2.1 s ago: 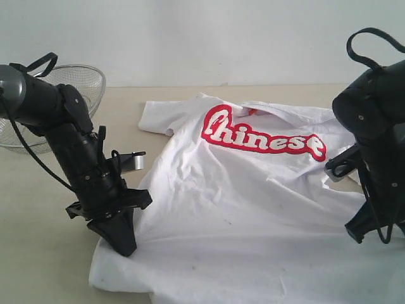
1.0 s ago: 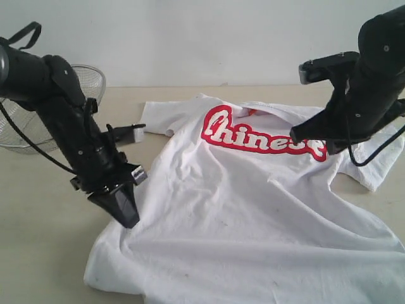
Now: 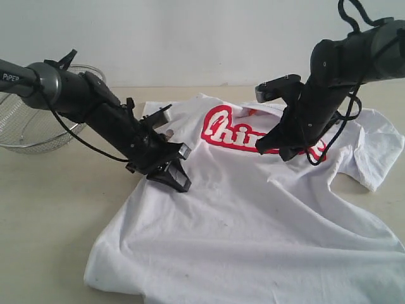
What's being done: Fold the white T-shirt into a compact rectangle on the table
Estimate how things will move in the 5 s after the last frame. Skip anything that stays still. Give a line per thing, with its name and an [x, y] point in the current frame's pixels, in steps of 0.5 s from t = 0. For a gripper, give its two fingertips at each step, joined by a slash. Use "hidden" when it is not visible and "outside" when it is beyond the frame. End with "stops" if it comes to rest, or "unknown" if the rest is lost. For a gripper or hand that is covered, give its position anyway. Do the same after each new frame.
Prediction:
white T-shirt: [258, 212] [255, 216] [252, 219] [252, 219] [252, 219] [251, 216] [249, 210] stops
robot's left gripper: [189, 191]/[191, 191] [175, 239]/[177, 238] [183, 153]/[185, 153] [188, 138]/[189, 137] [184, 167]/[185, 167] [183, 170]/[185, 169] [182, 171]/[184, 170] [181, 151]/[183, 150] [160, 112]/[161, 112] [154, 105]/[156, 105] [155, 107]/[156, 108]
robot's right gripper: [283, 157]/[283, 157] [279, 185]/[279, 185] [256, 146]/[256, 146] [263, 114]/[264, 114] [264, 142]/[264, 142] [257, 105]/[257, 105] [274, 69]/[274, 69] [276, 102]/[276, 102] [225, 138]/[225, 138] [226, 162]/[226, 162] [233, 183]/[233, 183]

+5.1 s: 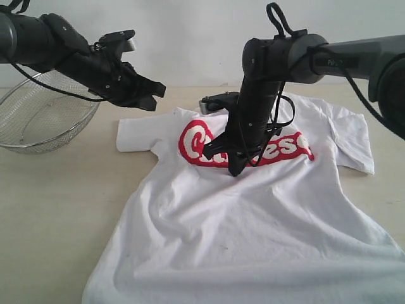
robot's left gripper: [155, 107]/[157, 107] [159, 136]/[160, 136] [159, 161]/[161, 161] [153, 147]/[154, 147] [167, 99]/[169, 99] [189, 126]/[191, 127] [182, 138]/[183, 138] [183, 123]/[185, 124] [163, 88]/[165, 88] [173, 101]/[174, 101] [189, 131]/[191, 131]
robot's right gripper: [234, 187]/[234, 187] [246, 203]/[246, 203] [254, 208]/[254, 208] [263, 209]/[263, 209] [266, 210]/[266, 210] [267, 210]/[267, 210] [267, 210]/[267, 210] [267, 210]/[267, 210] [267, 192]/[267, 192] [303, 115]/[303, 115] [290, 128]/[290, 128]

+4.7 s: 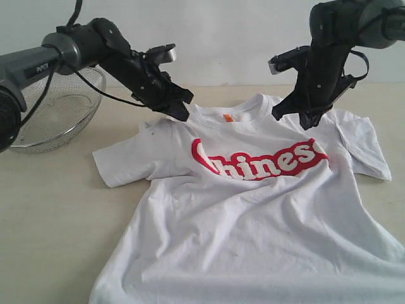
white T-shirt: [251, 213] [250, 212] [234, 205] stops
robot's left gripper: [185, 115]/[187, 115] [188, 126]/[190, 126] [166, 104]/[167, 104] [165, 61]/[167, 61] [149, 72]/[150, 72] [113, 188]/[115, 188] [71, 268]/[73, 268] [65, 301]/[67, 301] [89, 289]/[91, 289] [98, 299]/[101, 299] outside
robot's right gripper: [304, 127]/[304, 127] [286, 124]/[286, 124] [286, 126]/[286, 126] [289, 109]/[289, 109] [263, 129]/[263, 129] [254, 225]/[254, 225] [242, 262]/[242, 262] [244, 264]/[244, 264] [244, 264]/[244, 264] [244, 262]/[244, 262] [247, 272]/[247, 272]

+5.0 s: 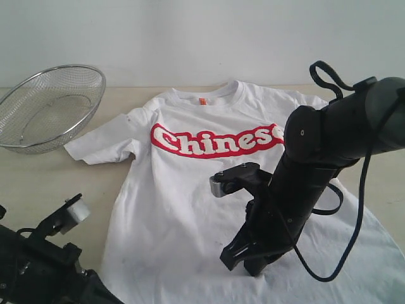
robot's left gripper: outside [107, 303]/[109, 303] outside outside outside outside [137, 284]/[139, 283] [154, 230]/[156, 229] [73, 268]/[76, 268] [70, 284]/[73, 283] [92, 290]/[95, 289]
robot's right gripper: [247, 272]/[247, 272] [247, 272]/[247, 272] [247, 272]/[247, 272] [247, 272]/[247, 272] [247, 272]/[247, 272] [247, 272]/[247, 272] [247, 272]/[247, 272] [246, 268]/[246, 268] [245, 264]/[245, 264] stops

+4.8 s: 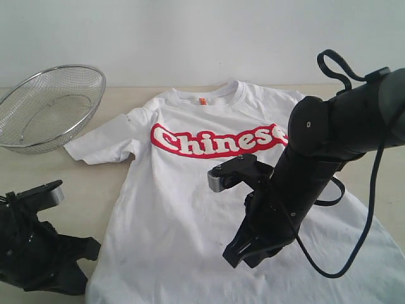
robot's left gripper: [81, 290]/[83, 289] outside outside outside [153, 175]/[155, 174] [173, 204]/[175, 203] [168, 202]/[170, 201] [172, 202]/[173, 201] [176, 203]/[177, 202] stops
robot's right gripper: [245, 264]/[245, 264] [245, 264]/[245, 264] [247, 264]/[247, 264] [243, 244]/[243, 244] [300, 143]/[300, 143] [331, 94]/[337, 92] [317, 124]/[339, 115] [322, 141]/[345, 132] [321, 141]/[343, 131] [329, 148]/[350, 136] [346, 139]/[347, 139]

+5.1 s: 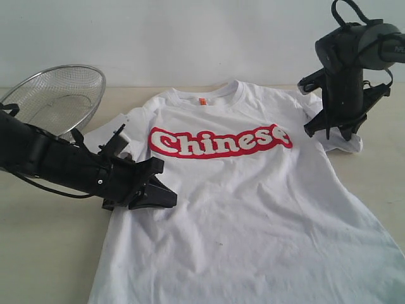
robot's right gripper: [346, 139]/[347, 139] [326, 121]/[326, 121] [282, 119]/[282, 119] [315, 107]/[315, 107] [355, 113]/[356, 113] [305, 112]/[305, 112] [349, 118]/[350, 118] [339, 124]/[367, 115] [306, 119]/[330, 106] [309, 124]/[328, 114] [310, 122]/[327, 112]

